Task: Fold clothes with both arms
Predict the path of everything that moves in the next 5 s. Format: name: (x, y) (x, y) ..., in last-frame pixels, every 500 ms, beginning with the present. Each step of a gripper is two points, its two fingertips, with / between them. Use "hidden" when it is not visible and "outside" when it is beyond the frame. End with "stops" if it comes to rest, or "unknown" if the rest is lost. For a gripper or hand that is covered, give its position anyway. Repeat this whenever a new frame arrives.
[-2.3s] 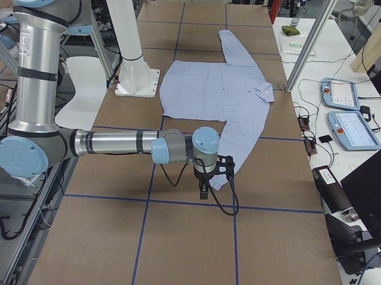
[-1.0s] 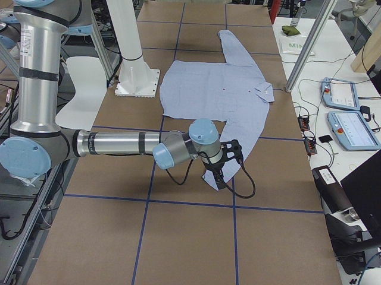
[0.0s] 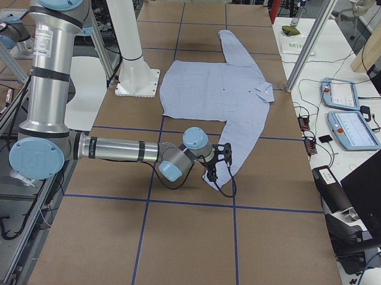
light blue shirt: (221, 99) (221, 99) (221, 99) (221, 99) (221, 99) (221, 98) (221, 97) (220, 94) (219, 91) (218, 88) (218, 88)
robot's right gripper: (215, 160)/(215, 178) (211, 164)/(209, 181) (206, 169)/(204, 184) (206, 170)/(205, 182) (207, 173)/(206, 177) (208, 172)/(208, 172) (221, 151)/(221, 151) (239, 112)/(239, 112) (242, 78)/(242, 78) (236, 62)/(236, 62) (230, 60)/(230, 60)

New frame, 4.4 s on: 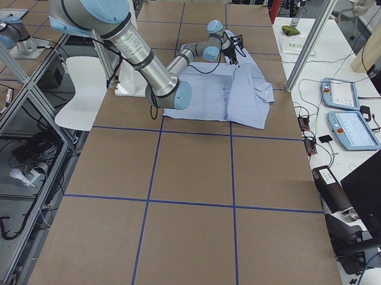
robot's left gripper: outside outside outside outside (230, 10)/(228, 14) (224, 23)/(224, 26) (222, 28)/(221, 31) (220, 32)/(220, 35) (220, 34)/(220, 35) (222, 32)/(222, 32) (232, 29)/(232, 29)
robot's right gripper: (237, 64)/(237, 64) (231, 60)/(231, 60) (231, 59)/(231, 64) (244, 66)/(246, 75) (253, 87)/(258, 98) (250, 100)/(256, 113) stops

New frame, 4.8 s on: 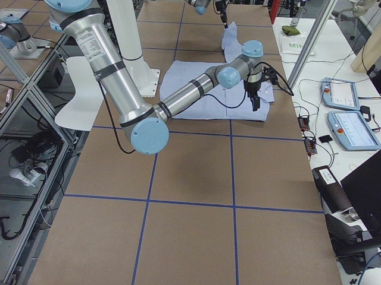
robot's left gripper: (226, 29)/(226, 29) (237, 32)/(237, 32) (236, 52)/(236, 52) (236, 67)/(236, 67) (232, 75)/(232, 75) (227, 75)/(227, 77) (224, 58)/(221, 61) (215, 46)/(212, 49) (194, 47)/(192, 49) (183, 54)/(181, 58) (180, 57)/(179, 61)
robot's right gripper: (250, 98)/(255, 110) (250, 97)/(255, 110) (249, 96)/(254, 109) (249, 95)/(253, 108) (248, 95)/(252, 108) (245, 95)/(249, 108) (232, 86)/(233, 98) (199, 84)/(198, 96) (181, 88)/(179, 100) (178, 92)/(177, 105) (178, 93)/(177, 105)

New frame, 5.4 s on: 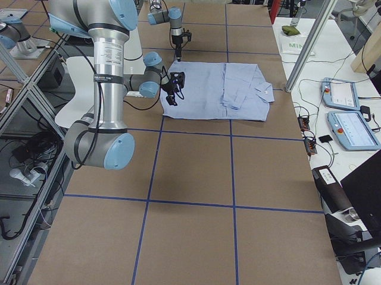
robot's left gripper: (180, 58)/(179, 62) (178, 60)/(177, 63) (177, 60)/(176, 64) (176, 61)/(175, 64) (176, 62)/(175, 65) stops
robot's right gripper: (178, 93)/(176, 105) (177, 93)/(176, 105) (177, 93)/(176, 105) (177, 93)/(176, 105) (177, 93)/(175, 105) (177, 93)/(175, 105) (176, 93)/(175, 105) (175, 96)/(173, 108) (170, 104)/(168, 116) (166, 107)/(165, 116) (166, 109)/(165, 117)

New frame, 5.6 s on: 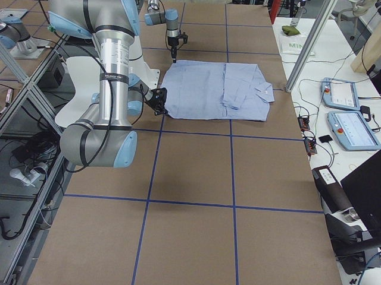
light blue shirt: (216, 91) (212, 87) (200, 80) (205, 81) (214, 83) (220, 85) stops
robot's left gripper: (175, 63)/(175, 63) (171, 54)/(171, 54) (162, 34)/(162, 34) (180, 43)/(180, 43) (206, 43)/(206, 43) (221, 41)/(221, 41) (226, 45)/(226, 45) (228, 46)/(228, 46) (231, 52)/(231, 52) stops
robot's right gripper: (168, 113)/(168, 113) (165, 103)/(165, 103) (159, 92)/(159, 93) (178, 94)/(178, 94) (210, 81)/(210, 82) (231, 77)/(231, 77) (238, 78)/(238, 79) (241, 85)/(241, 86) (242, 100)/(242, 100) stops

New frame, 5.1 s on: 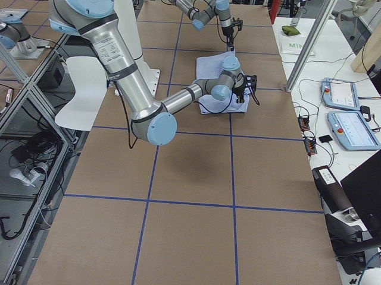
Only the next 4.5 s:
light blue shirt: (223, 85) (223, 85) (223, 85) (223, 85) (223, 85) (223, 85) (223, 85) (223, 85) (224, 79) (227, 74)
robot's left gripper: (233, 51)/(233, 51) (233, 44)/(231, 48) (219, 48)/(217, 52) (205, 55)/(204, 60) (202, 56)/(201, 62) (200, 59)/(199, 64) (199, 61)/(199, 63) (202, 60)/(202, 60) (219, 50)/(219, 50) (239, 48)/(239, 48)
robot's right gripper: (242, 102)/(242, 102) (245, 96)/(244, 105) (244, 96)/(244, 110) stops

